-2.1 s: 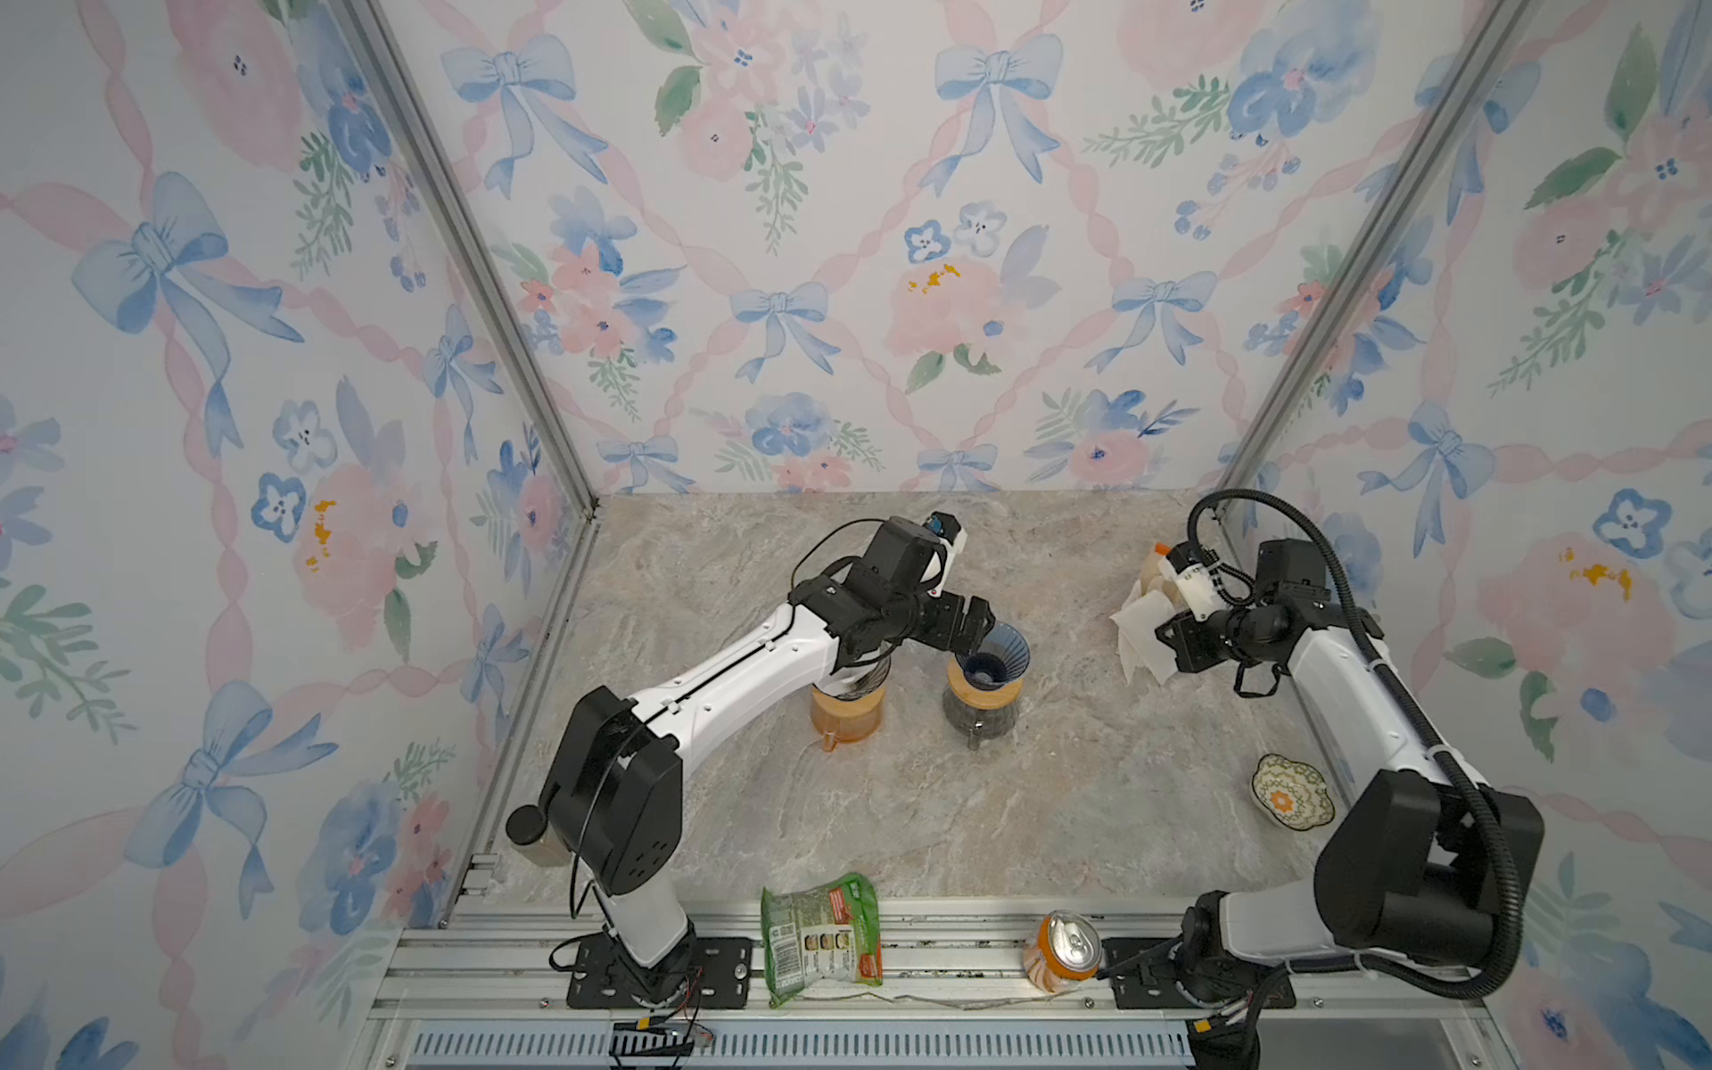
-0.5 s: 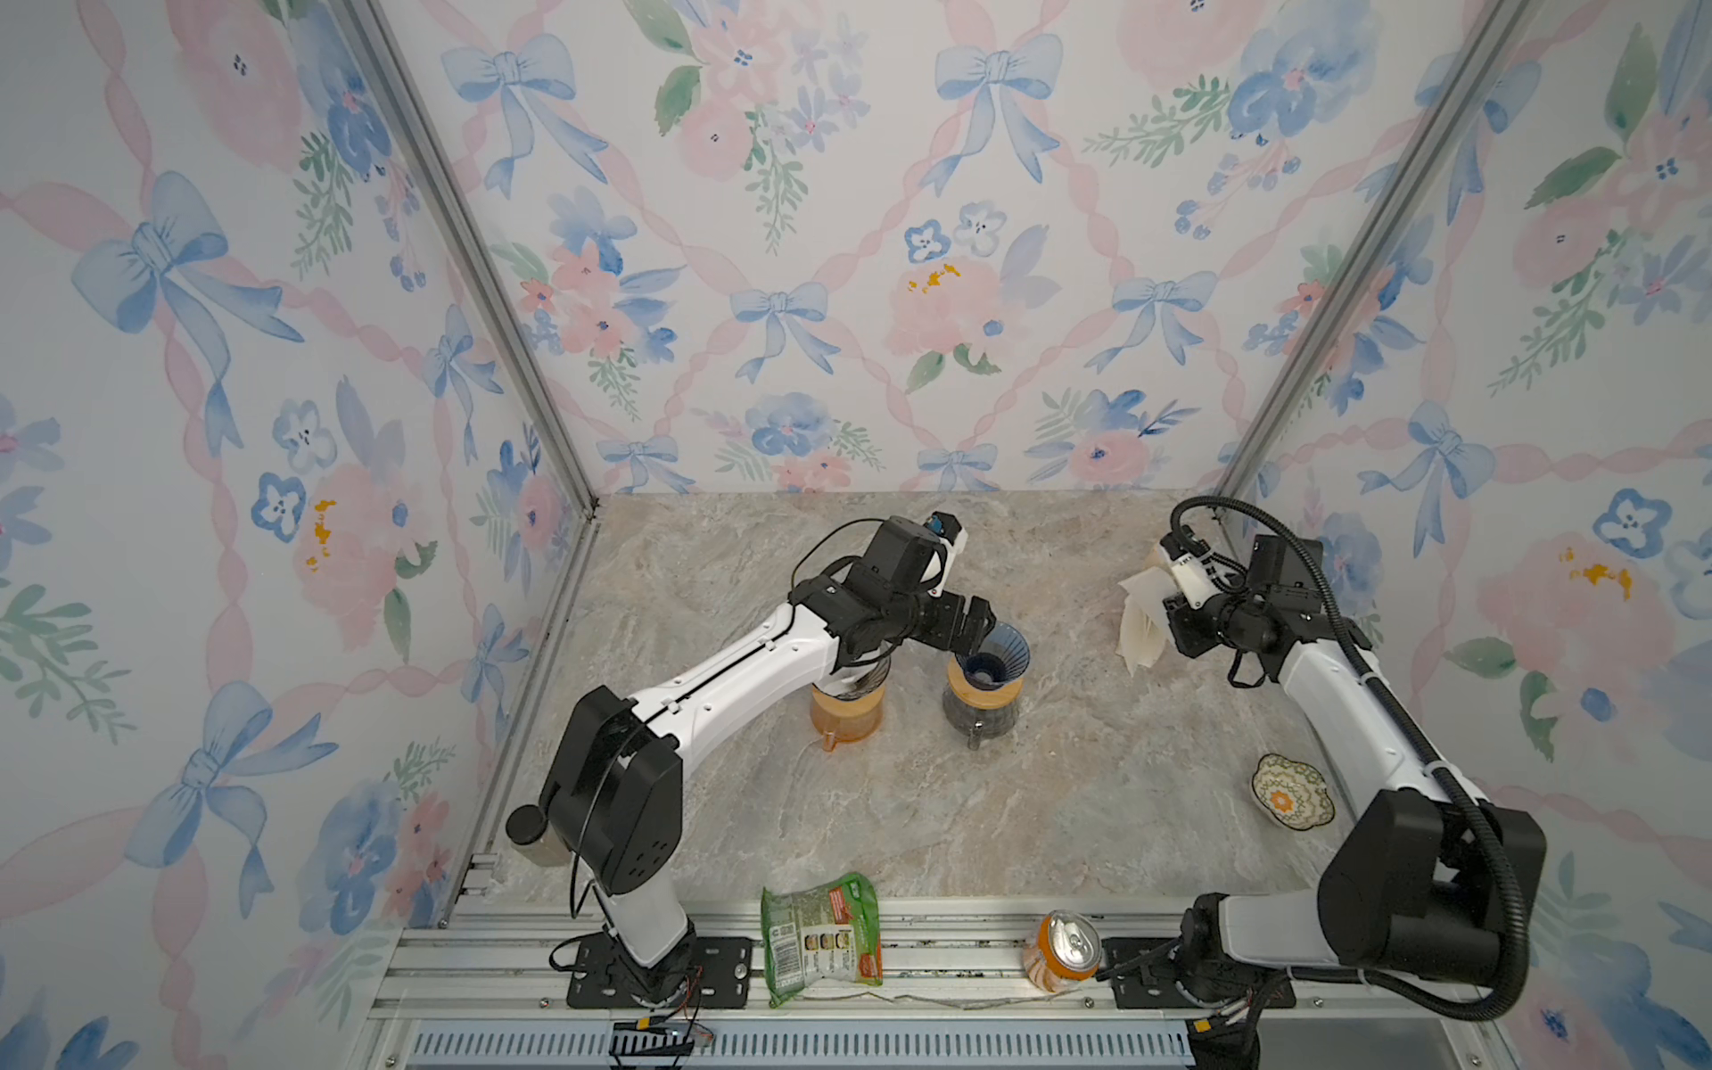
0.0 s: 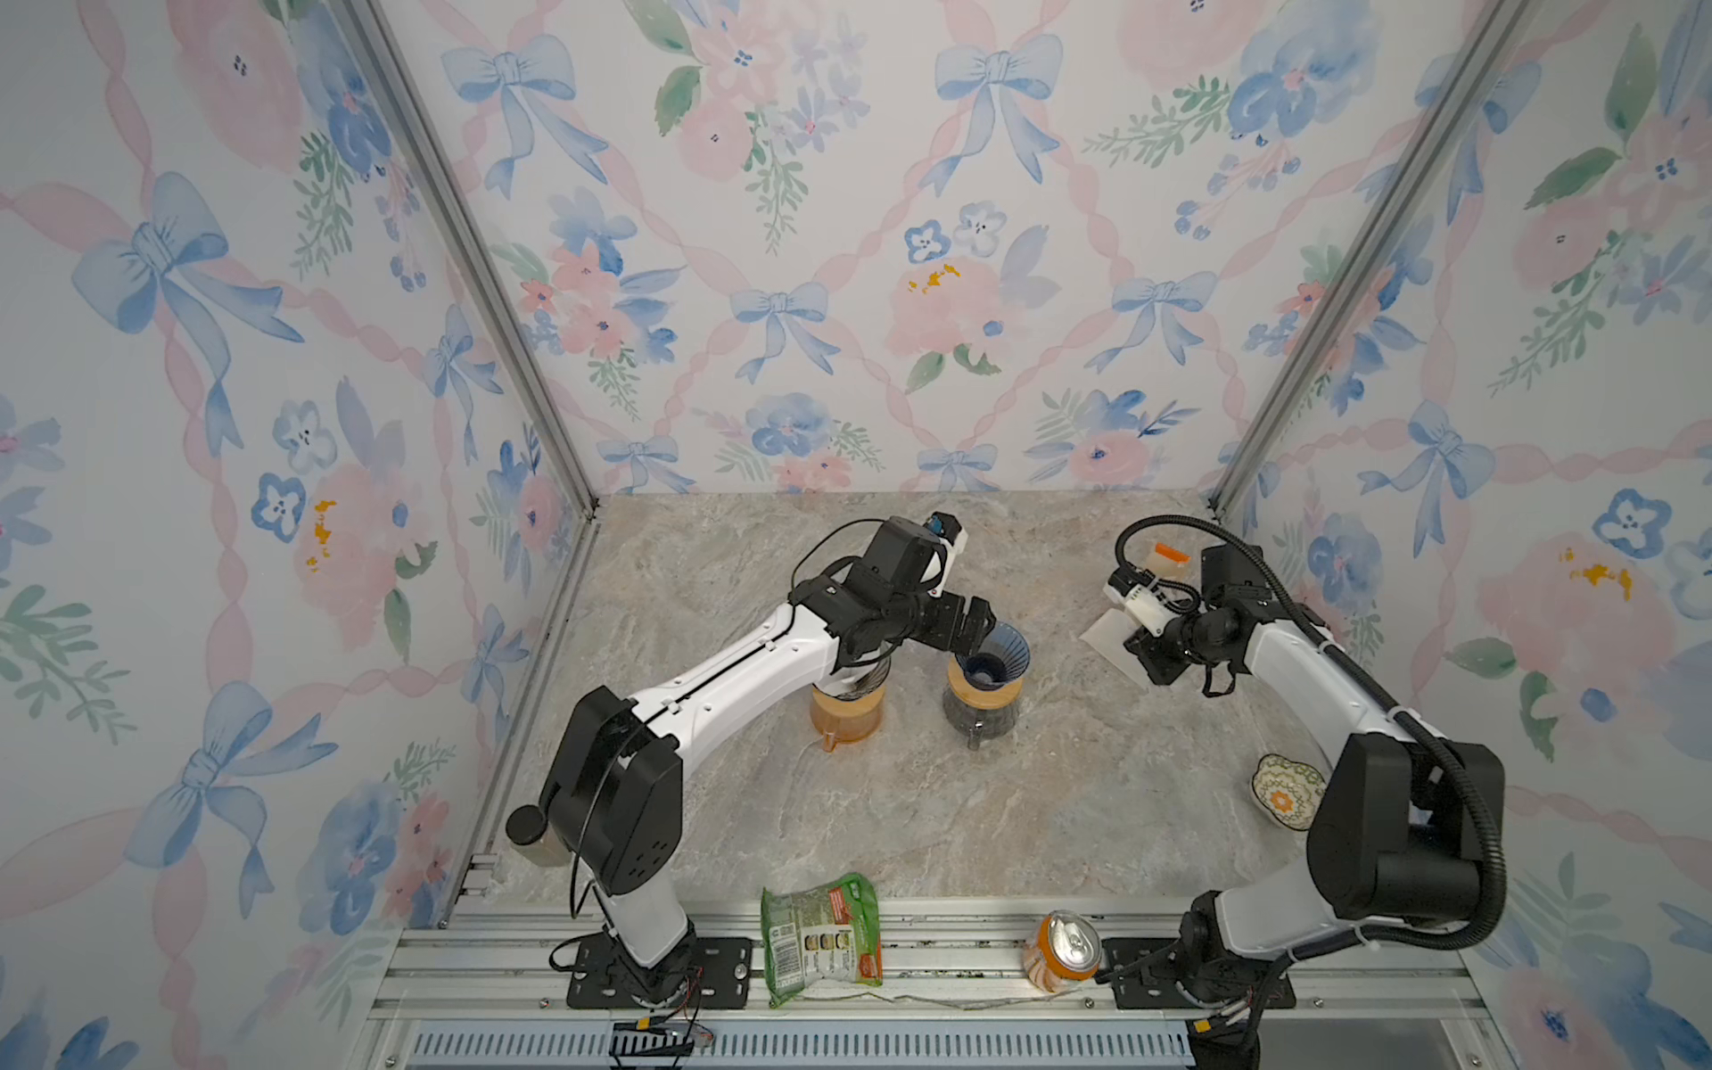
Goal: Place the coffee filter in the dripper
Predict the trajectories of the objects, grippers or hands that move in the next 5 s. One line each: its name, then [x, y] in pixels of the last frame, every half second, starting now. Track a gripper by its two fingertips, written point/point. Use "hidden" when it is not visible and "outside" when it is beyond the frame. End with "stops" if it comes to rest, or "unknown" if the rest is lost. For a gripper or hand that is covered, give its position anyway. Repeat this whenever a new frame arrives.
white paper coffee filter: [1118, 639] [1126, 634] [1128, 623] [1125, 597] [1091, 572] [1054, 580] [1035, 639] [1022, 641] [1002, 639] stops
robot's left gripper: [932, 603]/[993, 623] [930, 602]/[990, 621] [930, 602]/[990, 621] [930, 602]/[990, 621] [929, 602]/[990, 621] [917, 590]/[980, 609] [899, 591]/[960, 610] [889, 599]/[950, 620] stops
robot's right gripper: [1127, 647]/[1128, 646] [1139, 631]/[1140, 631] [1147, 613]/[1148, 612] [1135, 605]/[1136, 605] [1106, 578]/[1107, 577] [1067, 578]/[1068, 578] [1039, 632]/[1041, 631] [1010, 626]/[1012, 625] [991, 626]/[1000, 622] [989, 623]/[1009, 618] [980, 610]/[1002, 607]

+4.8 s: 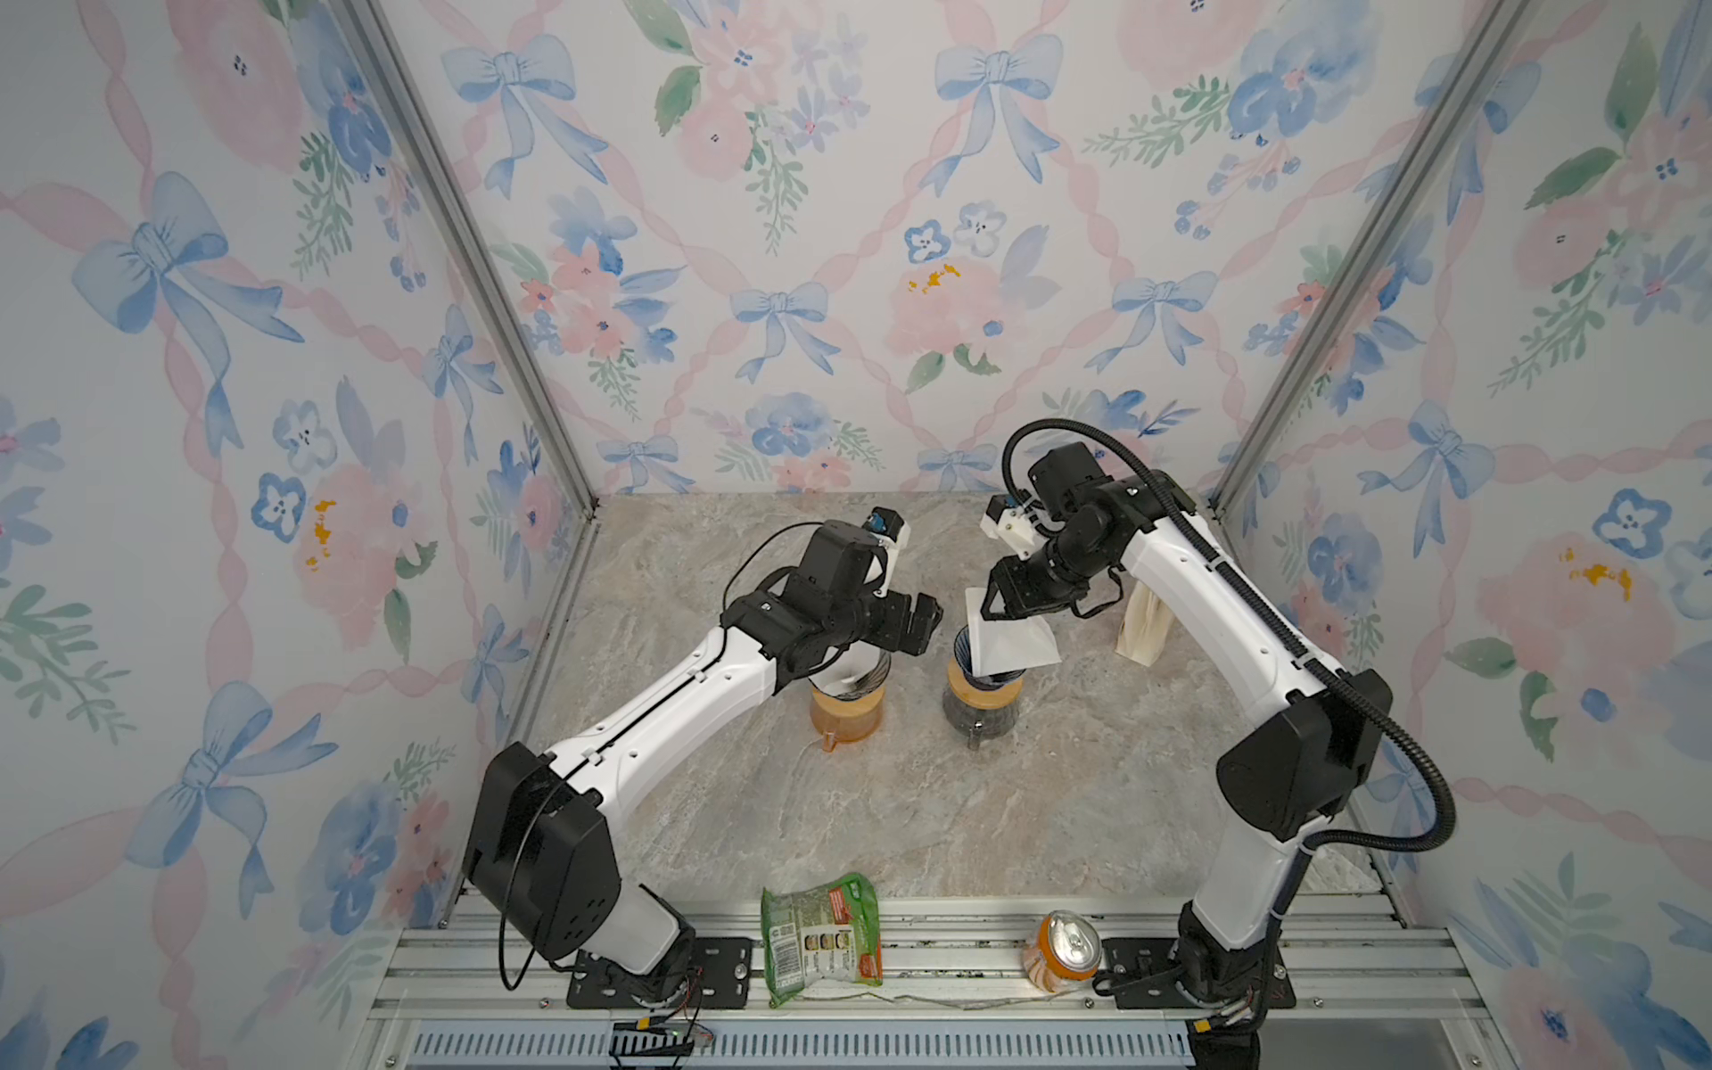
robot's left gripper: [878, 594]/[940, 614] [879, 590]/[942, 609] [876, 590]/[940, 606] [876, 591]/[940, 605] [877, 592]/[941, 605] [892, 593]/[956, 607] [909, 594]/[973, 607] [919, 592]/[982, 605] stops
robot's right gripper: [985, 614]/[1009, 609] [973, 629]/[992, 628] [952, 630]/[971, 629] [946, 623]/[966, 623] [948, 615]/[968, 614] [992, 580]/[1013, 578] [1035, 606]/[1055, 609] [1043, 605]/[1060, 611] [1024, 618]/[1038, 622] [1018, 633]/[1019, 634] [1002, 634]/[1002, 634]

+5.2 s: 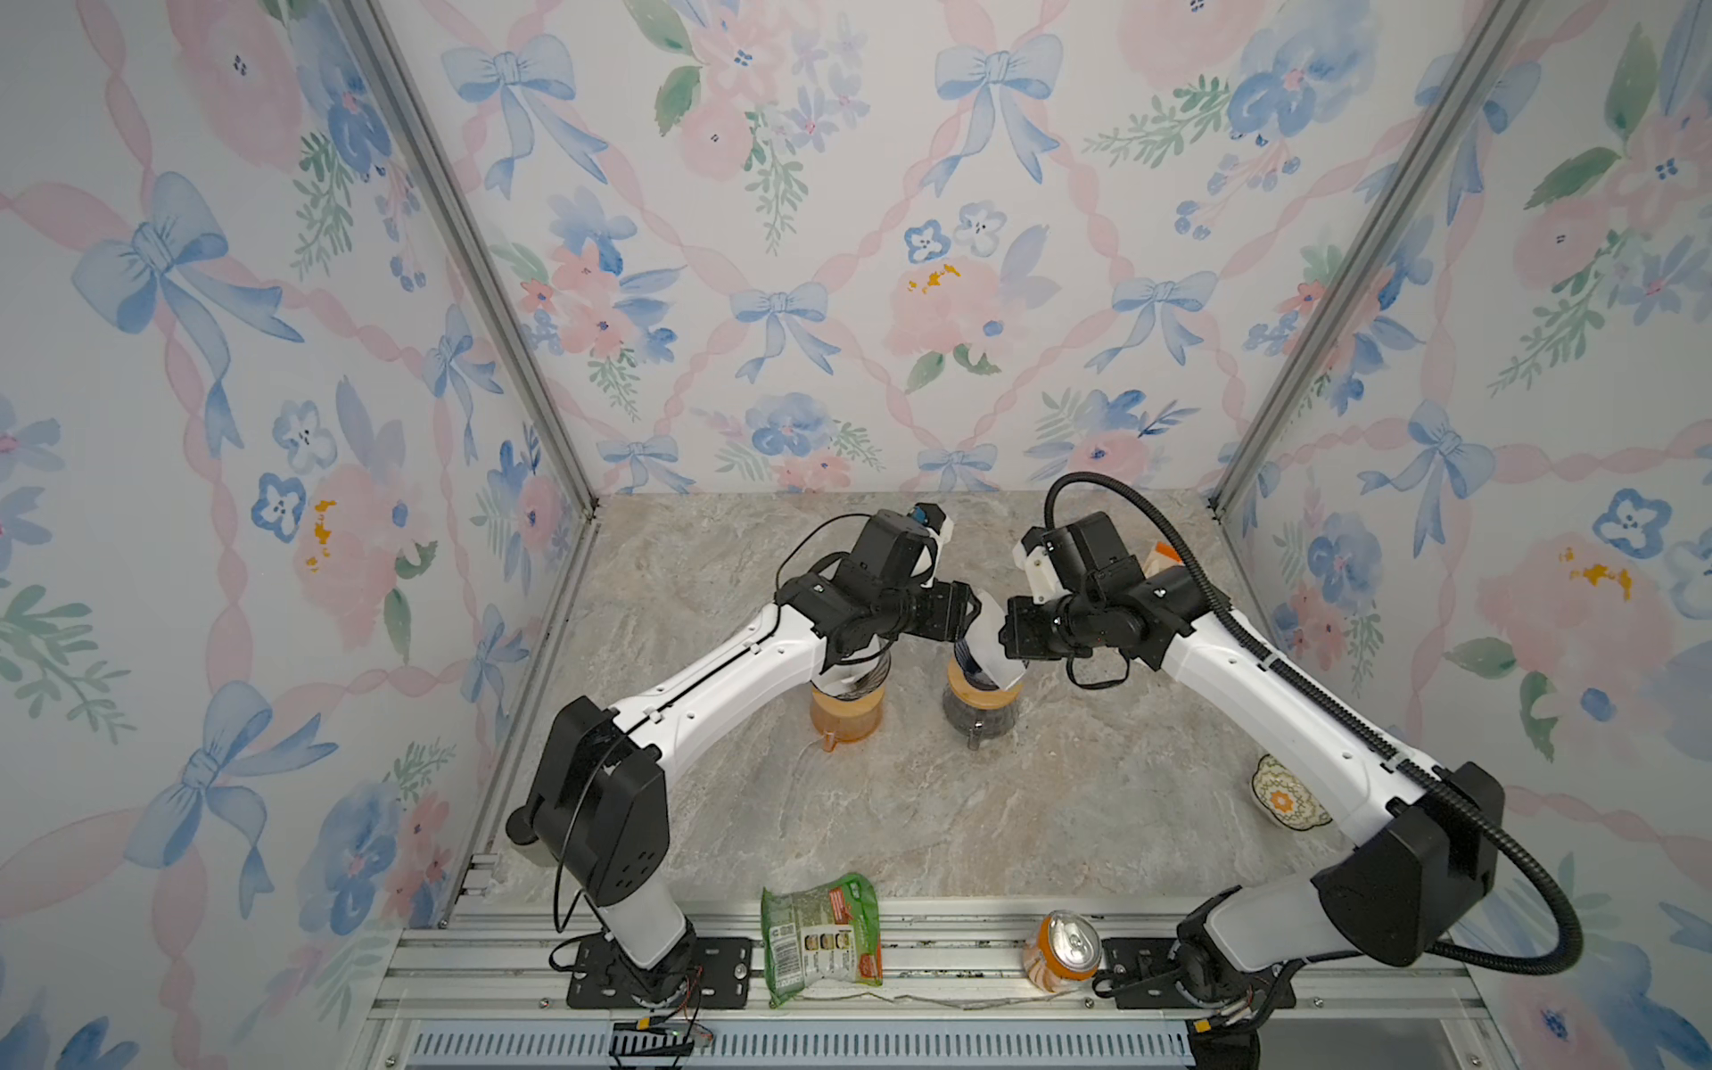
robot's left gripper: [938, 601]/[980, 608] [948, 615]/[980, 620] [956, 623]/[977, 626] stops
robot's right gripper: [1001, 637]/[1002, 637] [1005, 640]/[1006, 640] [1004, 639]/[1007, 640] [1011, 643]/[1022, 644] [1012, 646]/[1027, 647] [1003, 646]/[1020, 647] [1015, 637]/[1040, 637] [1022, 639]/[1047, 639] [1022, 651]/[1044, 652] [1013, 650]/[1037, 650] [1003, 647]/[1029, 645]

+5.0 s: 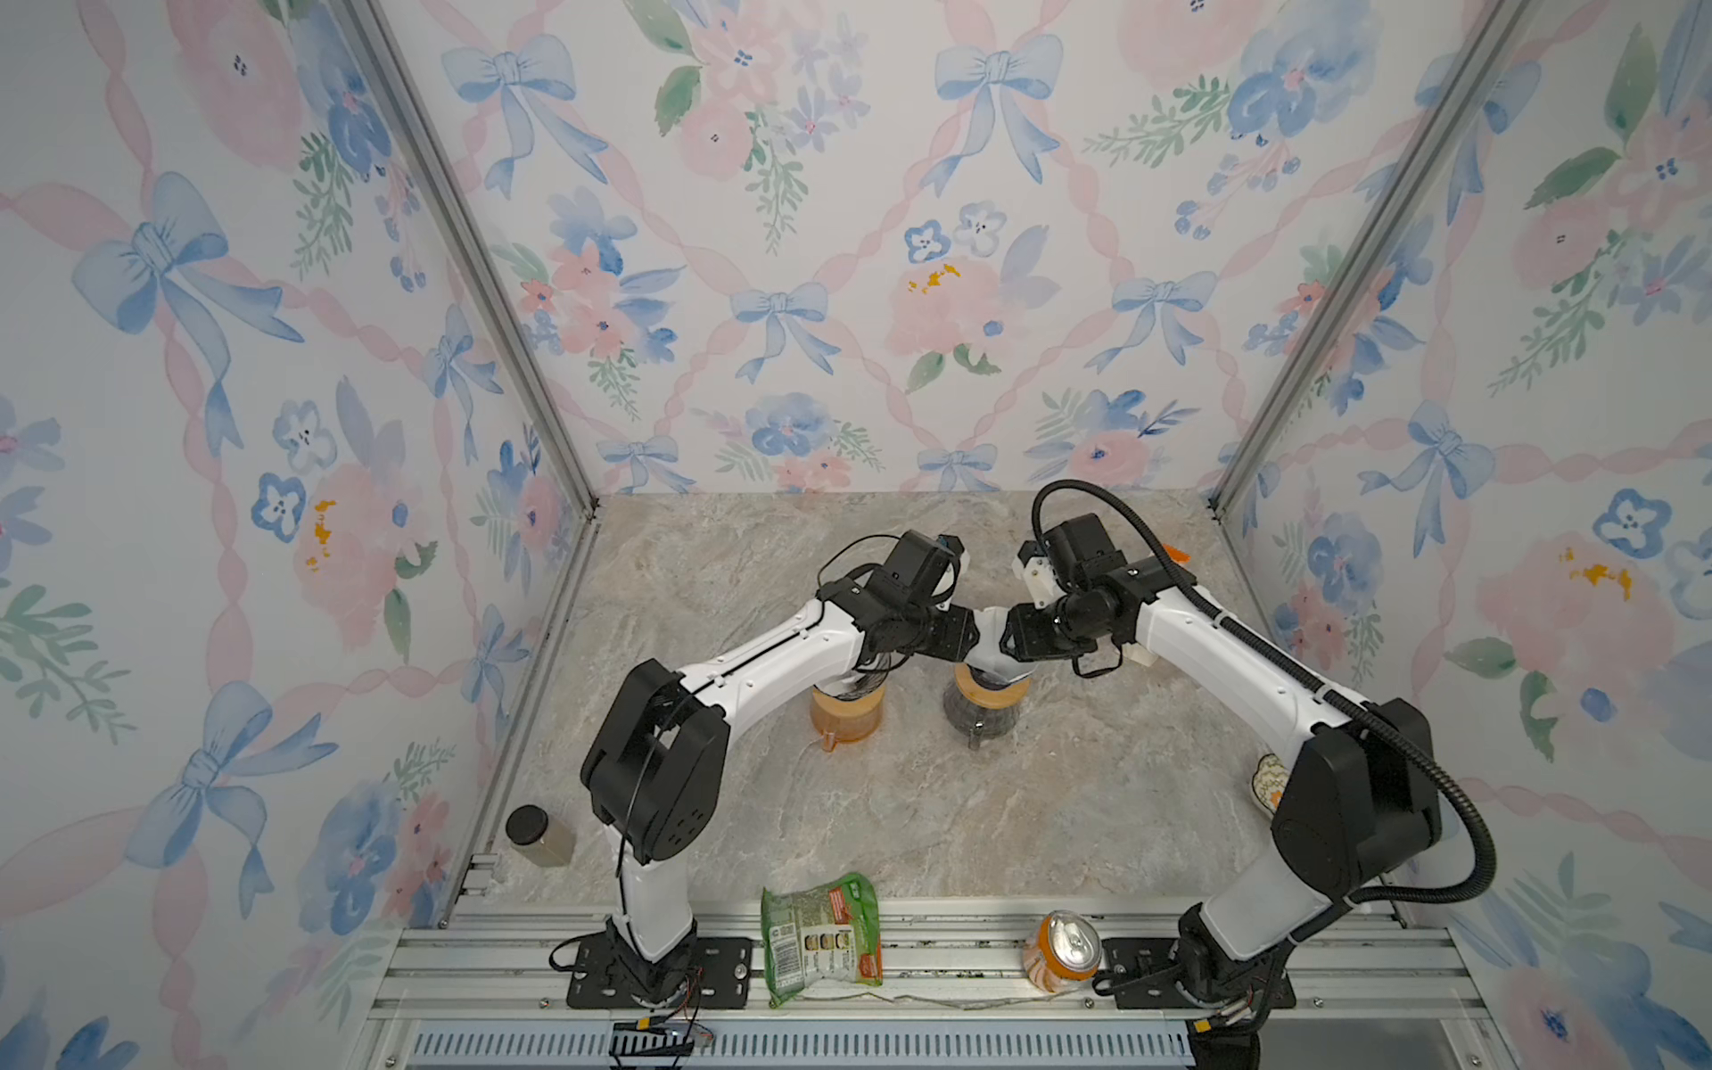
robot's left gripper: [953, 634]/[978, 639] [950, 633]/[977, 639] [950, 634]/[977, 639] [952, 631]/[979, 637] [952, 632]/[980, 638] [951, 629]/[982, 636] [939, 617]/[985, 627] [911, 559]/[979, 574] [733, 587]/[808, 585] [652, 661]/[724, 651] [659, 672]/[728, 665]
robot's right gripper: [1003, 647]/[1029, 645] [1002, 646]/[1029, 645] [1011, 664]/[1039, 661] [1006, 661]/[1036, 658] [998, 635]/[1026, 635] [999, 627]/[1028, 627] [1016, 617]/[1048, 616] [1042, 597]/[1103, 593] [1133, 586]/[1201, 599] [1149, 654]/[1216, 674] [1137, 655]/[1203, 671]

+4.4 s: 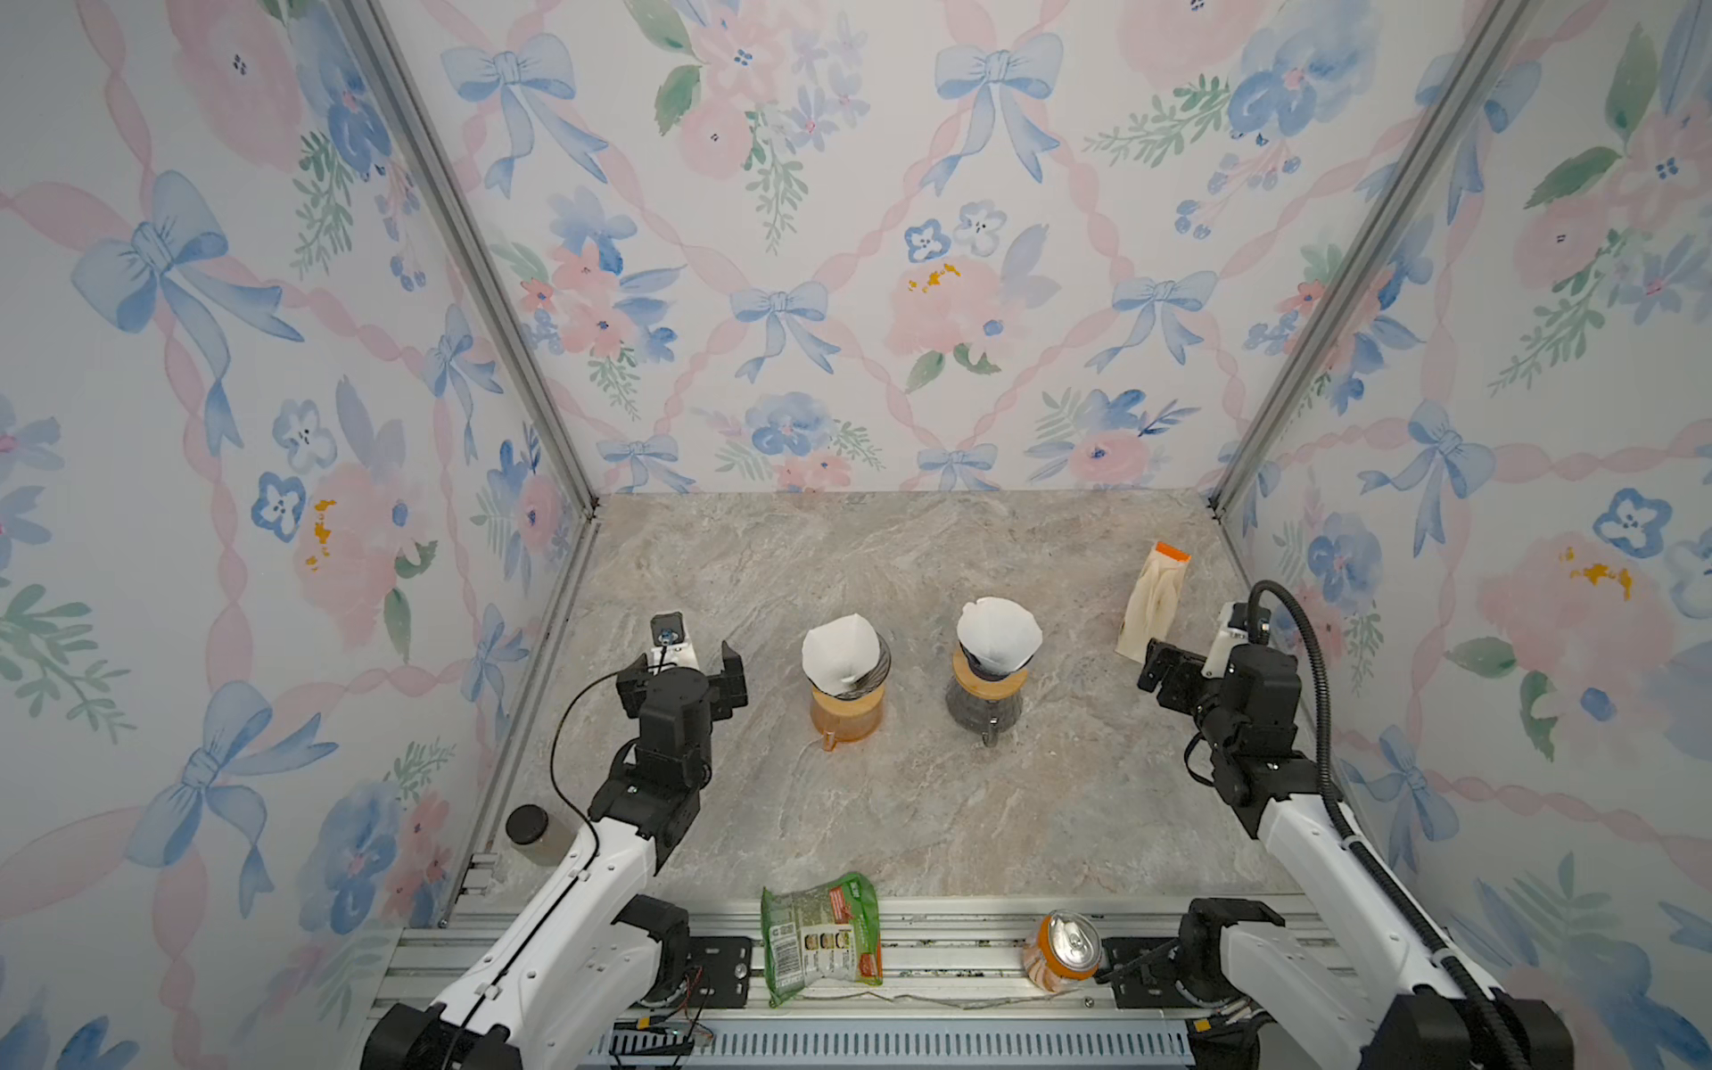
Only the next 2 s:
robot's right gripper: [1153, 643]/[1220, 664] [1143, 651]/[1210, 668] [1117, 640]/[1182, 649] stops

